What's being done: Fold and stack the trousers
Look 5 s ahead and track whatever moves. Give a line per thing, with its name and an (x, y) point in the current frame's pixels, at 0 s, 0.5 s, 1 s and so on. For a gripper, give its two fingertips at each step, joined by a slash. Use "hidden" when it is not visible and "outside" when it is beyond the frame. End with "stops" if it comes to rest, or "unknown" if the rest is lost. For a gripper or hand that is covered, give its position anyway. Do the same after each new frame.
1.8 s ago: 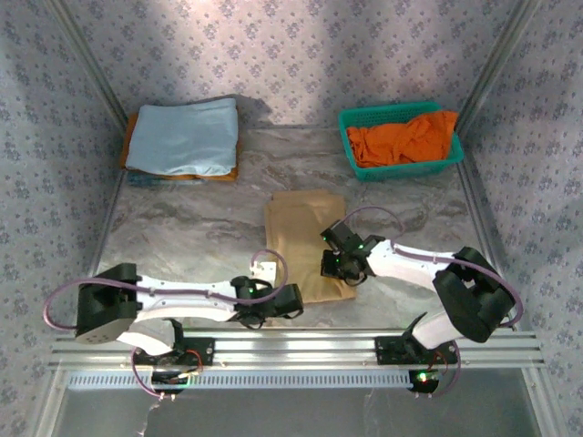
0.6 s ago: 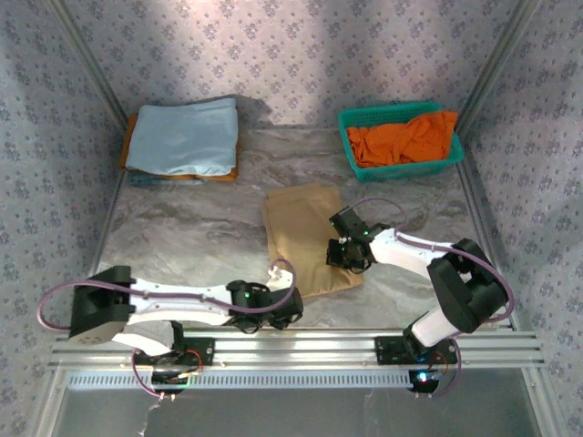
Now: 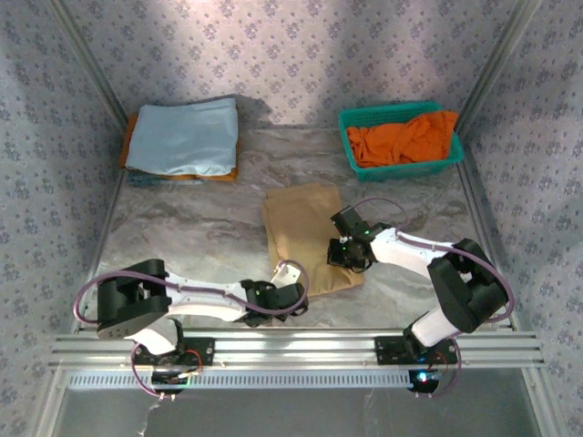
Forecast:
tan trousers: (310, 242) (314, 240) (314, 240) (312, 243) (311, 247) (312, 246) (291, 247) (278, 248) stops
robot's left gripper: (278, 292)/(281, 294) (271, 287)/(273, 289) (238, 269)/(253, 274) (223, 245)/(231, 244) (271, 196)/(282, 197) (276, 208)/(284, 208) (232, 255)/(238, 253) (196, 232)/(216, 222) (206, 194)/(219, 191) (196, 181)/(213, 179) (203, 181)/(203, 181)
robot's right gripper: (333, 260)/(335, 260) (338, 258)/(339, 259) (328, 256)/(332, 256) (284, 271)/(285, 271) (315, 263)/(318, 264) (357, 277)/(357, 277) (335, 229)/(338, 230) (320, 206)/(329, 207) (330, 211)/(345, 215) (337, 207)/(353, 212) (344, 198)/(360, 204)

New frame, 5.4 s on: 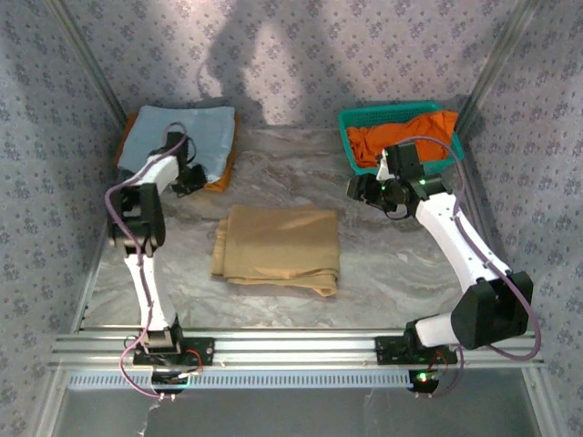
tan trousers: (278, 248) (278, 248) (278, 248) (278, 248) (278, 248) (278, 248) (278, 248) (278, 244) (274, 225) (254, 198) (234, 170)
blue and brown trouser stack: (179, 147) (179, 148) (178, 148) (192, 151) (210, 156) (210, 156) (210, 156) (210, 156) (210, 156) (210, 159) (210, 161)
robot's left gripper: (197, 189)/(197, 189) (174, 198)/(182, 185) (179, 192)/(184, 183) (197, 185)/(197, 185) (235, 195)/(239, 191) (217, 206)/(243, 191) (214, 249)/(235, 240) (229, 241)/(229, 241) (228, 220)/(228, 220) (194, 174)/(195, 173) (170, 162)/(170, 162)
robot's right gripper: (351, 192)/(367, 198) (340, 196)/(355, 202) (341, 194)/(357, 201) (349, 188)/(365, 195) (351, 196)/(367, 203) (331, 234)/(350, 239) (321, 247)/(337, 250) (329, 248)/(330, 248) (330, 226)/(331, 226) (309, 167)/(309, 167) (279, 138)/(279, 138)

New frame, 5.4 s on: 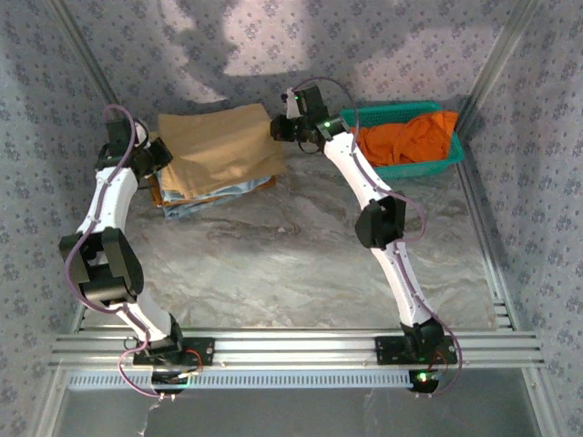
tan trousers: (219, 148) (217, 148) (214, 148) (212, 148) (200, 146) (188, 143) (189, 139) stops
blue and brown trouser stack: (210, 163) (210, 163) (210, 163) (210, 163) (199, 159) (188, 154) (188, 150) stops
robot's left gripper: (165, 156)/(165, 155) (155, 167)/(162, 160) (132, 177)/(150, 156) (212, 190)/(219, 187) (212, 198)/(212, 198) (169, 186)/(169, 186) (188, 183)/(188, 183) (196, 187)/(198, 186) (151, 211)/(181, 192) (147, 240)/(179, 228) (161, 215)/(193, 210)
robot's right gripper: (272, 129)/(273, 129) (262, 128)/(273, 130) (270, 125)/(285, 127) (316, 154)/(332, 156) (374, 189)/(390, 196) (381, 198)/(397, 206) (381, 203)/(398, 211) (386, 207)/(405, 215) (383, 180)/(418, 189) (390, 201)/(424, 200) (390, 215)/(422, 216)

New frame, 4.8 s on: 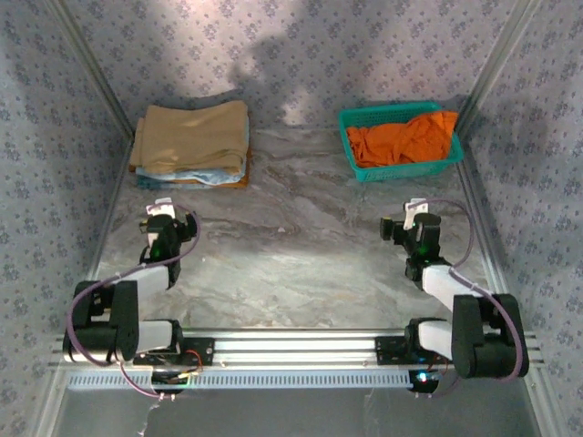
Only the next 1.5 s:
robot's left gripper: (155, 220)/(187, 213) (166, 213)/(197, 210) stops

